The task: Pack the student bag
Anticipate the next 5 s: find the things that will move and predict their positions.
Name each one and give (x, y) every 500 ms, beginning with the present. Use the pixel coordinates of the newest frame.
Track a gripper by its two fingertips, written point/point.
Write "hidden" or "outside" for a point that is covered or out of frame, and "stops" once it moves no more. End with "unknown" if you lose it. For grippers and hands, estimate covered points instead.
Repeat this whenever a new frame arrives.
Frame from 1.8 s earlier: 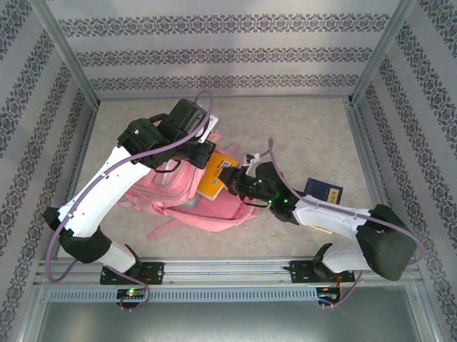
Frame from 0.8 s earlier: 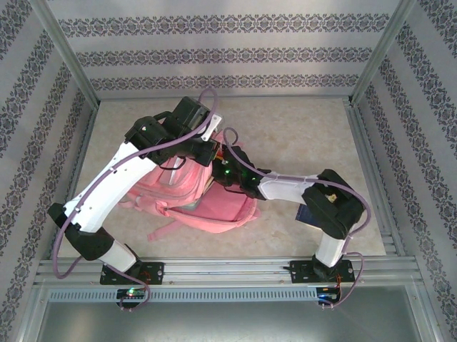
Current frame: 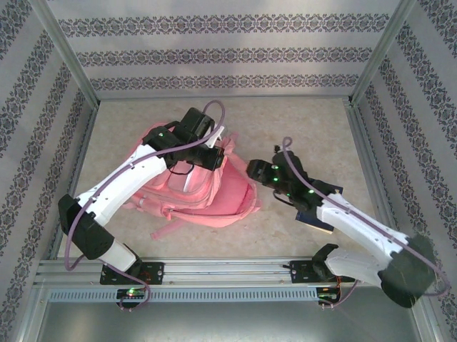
dark blue book with yellow label: (319, 205) (319, 205) (319, 205) (301, 200) (290, 198) (289, 198) (289, 198) (289, 197) (290, 195) (291, 190) (286, 192)
robot's left gripper: (220, 161)/(220, 161) (222, 177)/(223, 178) (215, 171)/(226, 175) (245, 173)/(256, 177) (258, 180)/(269, 182) (267, 187)/(278, 189) (268, 189)/(278, 191) (270, 190)/(280, 190) (272, 191)/(279, 189) (283, 182)/(288, 179) (278, 190)/(283, 188)
robot's right gripper: (250, 166)/(264, 171) (310, 184)/(329, 198) (313, 194)/(328, 206) (292, 189)/(304, 199) (294, 181)/(302, 188) (302, 193)/(310, 201) (300, 195)/(306, 201) (300, 195)/(305, 199) (302, 195)/(307, 199) (301, 193)/(305, 198) (298, 192)/(302, 197)

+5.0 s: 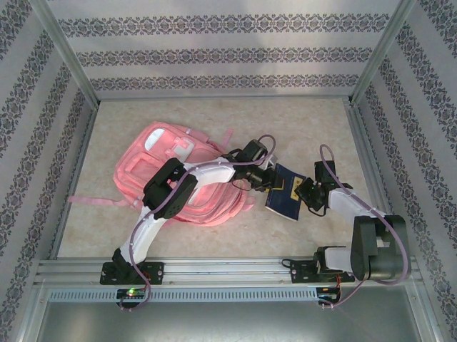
dark blue book with yellow label: (286, 192) (282, 185) (251, 148) (231, 127) (226, 125) (224, 125) (223, 127) (223, 131) (235, 137) (258, 157) (265, 177)
robot's left gripper: (278, 190)/(283, 188) (276, 184)/(278, 183) (244, 145)/(245, 144) (224, 132)/(224, 132) (216, 132)/(217, 131) (214, 131)/(215, 130) (216, 132)/(216, 131) (216, 138)/(217, 137) (216, 140)/(217, 138) (206, 160)/(219, 159) (204, 180)/(214, 182)
robot's right gripper: (298, 192)/(302, 197) (296, 180)/(304, 188) (279, 155)/(285, 167) (247, 156)/(248, 170) (242, 143)/(241, 152) (247, 141)/(244, 149) (242, 144)/(240, 153) (238, 136)/(238, 142) (236, 141)/(236, 142) (269, 163)/(270, 165) (276, 184)/(277, 185)

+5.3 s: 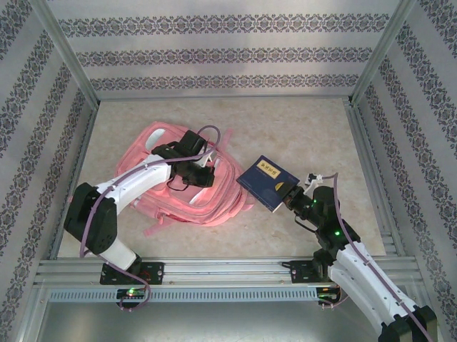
pink backpack: (181, 174) (181, 176) (178, 173) (178, 170) (177, 169) (175, 168) (178, 167) (186, 169) (195, 171) (202, 171) (207, 171)
dark blue book with yellow label: (268, 183) (266, 182) (260, 187) (235, 180) hidden hidden hidden hidden hidden hidden hidden
robot's left gripper: (212, 183)/(212, 183) (198, 160)/(198, 160) (188, 149)/(188, 149) (190, 144)/(190, 144) (192, 142)/(192, 142) (194, 141)/(194, 141) (191, 140)/(191, 140) (197, 150)/(197, 150) (220, 164)/(220, 164) (239, 151)/(239, 151) (231, 154)/(239, 149)
robot's right gripper: (277, 186)/(278, 187) (276, 186)/(277, 187) (270, 188)/(271, 189) (245, 184)/(246, 185) (211, 167)/(212, 168) (188, 163)/(192, 170) (207, 158)/(217, 171) (250, 171)/(261, 178) (264, 183)/(277, 188) (260, 190)/(274, 191) (250, 200)/(261, 198)

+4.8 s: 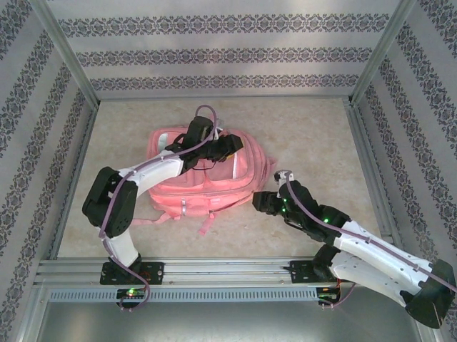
robot's left gripper: (237, 150)/(243, 145) (204, 153)/(214, 148) (177, 177)/(187, 171) (176, 203)/(186, 194) (182, 201)/(188, 193) (186, 189)/(187, 189) stops
robot's right gripper: (255, 195)/(269, 195) (232, 219)/(242, 214) (214, 220)/(224, 215) (221, 211)/(231, 208) (223, 211)/(231, 209) (217, 215)/(226, 209) (204, 213)/(214, 206) (214, 207)/(216, 206) (222, 206)/(223, 205) stops

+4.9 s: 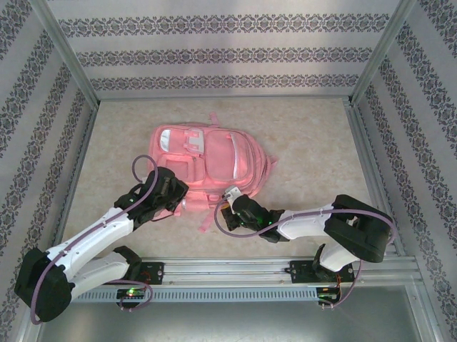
pink backpack: (208, 167) (208, 167) (207, 167) (207, 167) (206, 167) (204, 167) (195, 164) (188, 161) (183, 158) stops
robot's left gripper: (185, 188)/(186, 188) (185, 189)/(186, 188) (185, 190)/(185, 189) (185, 190)/(185, 189) (184, 190)/(184, 190) (178, 191)/(178, 191) (154, 190)/(160, 183) (167, 208)/(175, 199) (180, 198)/(187, 189) (181, 191)/(182, 190) (178, 189)/(178, 189)
robot's right gripper: (224, 208)/(224, 208) (226, 206)/(227, 206) (232, 207)/(233, 207) (231, 208)/(234, 207) (234, 209)/(235, 208) (239, 209)/(240, 208) (216, 214)/(217, 214) (202, 208)/(202, 208) (200, 209)/(200, 208) (200, 209)/(200, 209) (208, 209)/(209, 209)

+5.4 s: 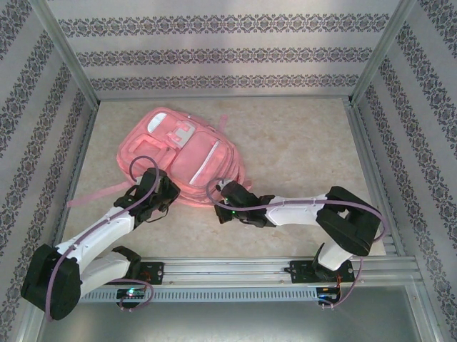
pink backpack: (179, 157) (176, 158) (176, 158) (178, 157) (192, 154) (206, 150) (208, 153) (207, 155) (204, 153) (201, 152) (199, 151)
robot's left gripper: (176, 189)/(176, 189) (158, 191)/(164, 186) (164, 211)/(171, 203) (170, 202)/(176, 195) (181, 189)/(182, 189) (214, 185)/(215, 185) (203, 191)/(203, 190) (197, 191)/(197, 191) (185, 191)/(189, 188) (175, 207)/(187, 195) (187, 204)/(193, 197)
robot's right gripper: (218, 208)/(218, 208) (205, 212)/(206, 211) (198, 212)/(198, 212) (196, 211)/(196, 211) (204, 208)/(205, 208) (223, 207)/(223, 207) (222, 212)/(223, 212) (230, 214)/(230, 214) (224, 210)/(225, 210) (209, 206)/(209, 206) (207, 205)/(207, 205)

